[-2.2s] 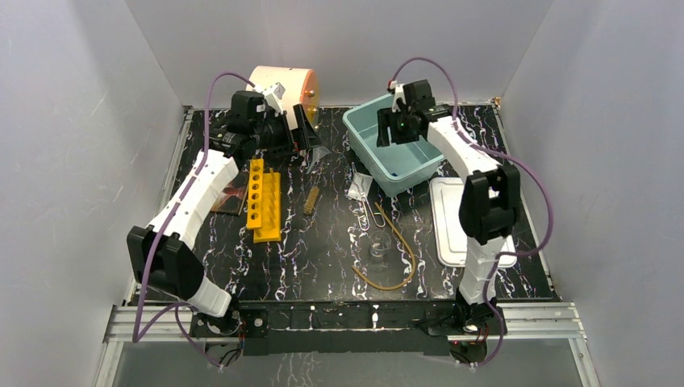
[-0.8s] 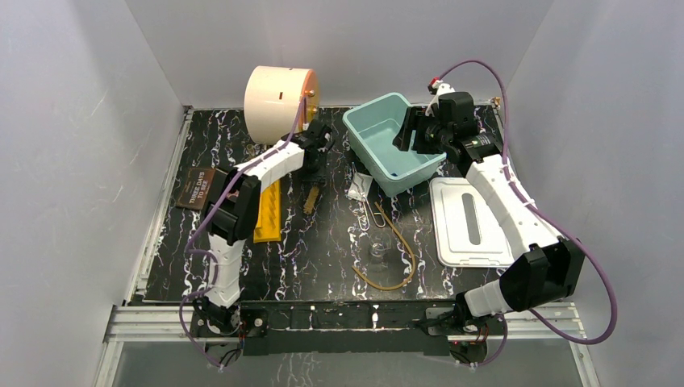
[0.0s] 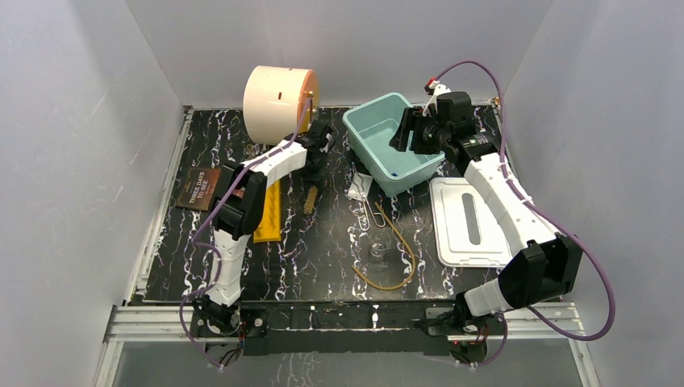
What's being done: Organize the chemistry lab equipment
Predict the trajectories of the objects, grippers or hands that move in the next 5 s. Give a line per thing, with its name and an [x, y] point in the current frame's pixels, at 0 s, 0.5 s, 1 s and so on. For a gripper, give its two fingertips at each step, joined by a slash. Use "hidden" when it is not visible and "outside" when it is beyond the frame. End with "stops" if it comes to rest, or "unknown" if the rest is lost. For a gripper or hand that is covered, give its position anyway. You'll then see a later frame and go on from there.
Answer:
brown test tube brush: [314, 193] [319, 192] [337, 172] [353, 160] [364, 149] [381, 132] [400, 133] [391, 161] hidden hidden hidden
robot's left gripper: [314, 184]/[317, 184] [322, 179]/[324, 179] [346, 153]/[347, 153] [363, 141]/[364, 140] [364, 141]/[365, 141] [349, 145]/[365, 141] [319, 139]/[343, 136] [309, 143]/[336, 141] [308, 148]/[336, 146] [308, 148]/[335, 146] [309, 158]/[336, 156]
robot's right gripper: [391, 142]/[411, 144] [387, 145]/[407, 146] [370, 142]/[387, 144] [361, 130]/[373, 137] [358, 129]/[362, 132] [360, 121]/[360, 121] [394, 92]/[394, 92] [386, 133]/[386, 133] [379, 145]/[381, 145] [379, 141]/[388, 141] [382, 172]/[402, 169]

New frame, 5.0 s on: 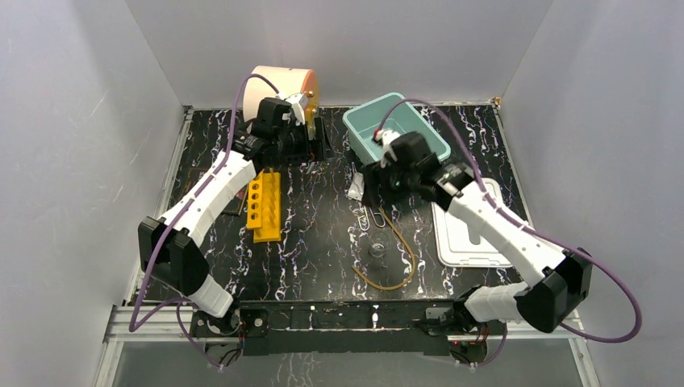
small clear glass flask: [377, 249] [377, 249] [377, 249] [376, 248] [372, 213] [379, 162] [392, 131] [388, 136] stops
robot's left gripper: [308, 157]/[335, 155] [283, 157]/[315, 152] [283, 158]/[315, 152] [287, 157]/[318, 151] [283, 147]/[315, 144] [285, 140]/[318, 136] [291, 145]/[323, 142] [299, 148]/[330, 145] stops
robot's right gripper: [364, 200]/[385, 193] [367, 242]/[395, 231] [366, 247]/[392, 238] [371, 244]/[389, 237] [353, 211]/[371, 205] [378, 140]/[397, 138] [385, 127]/[402, 126] [384, 134]/[400, 132] [385, 134]/[402, 132] [383, 132]/[403, 130] [391, 119]/[413, 118]

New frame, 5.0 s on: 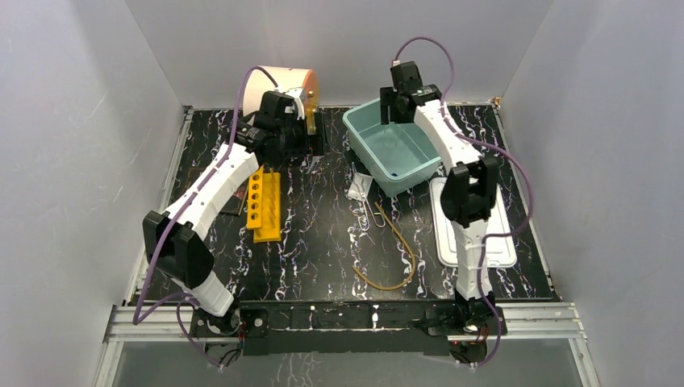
amber rubber tubing: [393, 254] [393, 254] [393, 254] [393, 254] [393, 254] [391, 253] [383, 235] [371, 190] [367, 119] [397, 89] [394, 136]
robot's left gripper: [300, 152]/[330, 150] [294, 148]/[325, 147] [297, 151]/[328, 149] [298, 155]/[328, 152] [298, 155]/[328, 152] [299, 154]/[329, 150] [301, 162]/[330, 154] [290, 158]/[315, 141] stops
robot's right gripper: [388, 122]/[410, 121] [397, 151]/[421, 147] [401, 212]/[425, 214] [408, 245]/[425, 248] [408, 257]/[419, 258] [417, 257]/[417, 257] [398, 228]/[398, 228] [380, 163]/[380, 163] [402, 93]/[402, 93] [422, 78]/[422, 78] [415, 119]/[415, 119]

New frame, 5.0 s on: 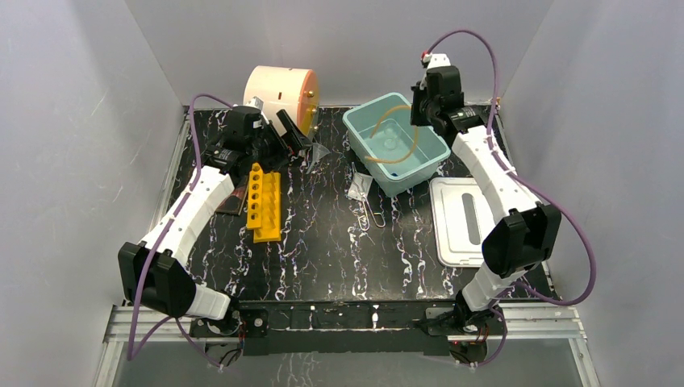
amber rubber tubing: [394, 136] [392, 137] [386, 153] [389, 157] stops
robot's left gripper: [287, 159]/[311, 142] [287, 160]/[312, 144] [287, 162]/[312, 145] [287, 162]/[311, 146] [286, 162]/[311, 146] [276, 167]/[303, 151] [268, 171]/[296, 154] stops
robot's right gripper: [415, 113]/[415, 113] [411, 123]/[411, 123] [398, 149]/[398, 149] [390, 157]/[396, 157] [388, 140]/[402, 141] [348, 161]/[364, 157] [352, 197]/[370, 191] [347, 210]/[370, 202] [345, 212]/[368, 203] [349, 213]/[363, 207] [351, 212]/[361, 208]

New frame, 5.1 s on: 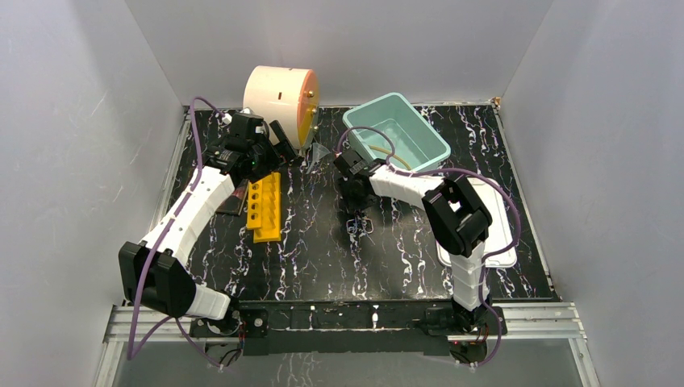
metal crucible tongs: [358, 208] [357, 211] [356, 219] [356, 220] [356, 220] [353, 221] [349, 214] [342, 212] [342, 212] [346, 214] [346, 195]
robot's left gripper: [269, 171]/[296, 154] [279, 178]/[305, 162] [284, 184]/[309, 168] [278, 187]/[301, 172] [278, 186]/[301, 170] [279, 186]/[302, 171] [290, 181]/[312, 167] [307, 191]/[326, 180] [330, 198]/[342, 194] [346, 196]/[348, 196] [342, 176]/[343, 176]
robot's right gripper: [351, 212]/[360, 208] [352, 216]/[356, 214] [347, 219]/[360, 214] [332, 193]/[345, 189] [334, 189]/[342, 186] [335, 186]/[337, 185] [333, 171]/[335, 171] [335, 165]/[336, 164] [339, 169]/[340, 169] [338, 171]/[339, 171] [347, 145]/[367, 147]

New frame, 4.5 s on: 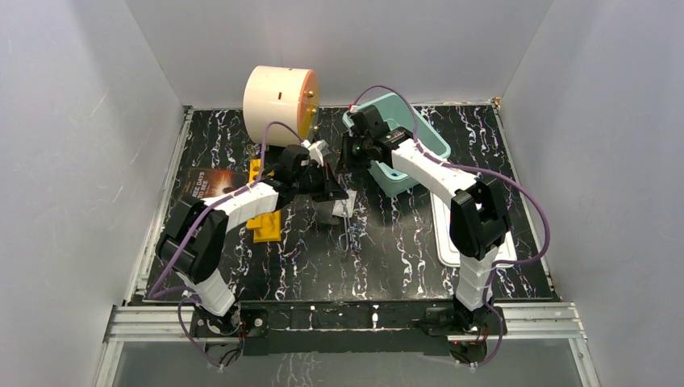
metal crucible tongs: [346, 214] [346, 193] [345, 172] [350, 168] [354, 160] [387, 129] [391, 136] [383, 147] [379, 153] stops
robot's left gripper: [347, 196]/[348, 196] [342, 174]/[343, 174] [345, 143]/[346, 143] [348, 140]/[349, 140] [340, 143]/[347, 138] [325, 149]/[338, 140] [320, 156]/[335, 148] [315, 146]/[333, 140] [312, 149]/[331, 143] [310, 150]/[329, 144] [300, 151]/[322, 145]
robot's right gripper: [338, 171]/[339, 171] [349, 143]/[368, 146] [341, 165]/[358, 163] [338, 164]/[341, 164] [343, 163]/[343, 163] [386, 116]/[386, 116] [388, 141]/[388, 141] [378, 156]/[378, 156] [376, 164]/[377, 164] [371, 155]/[379, 154] [376, 132]/[390, 129]

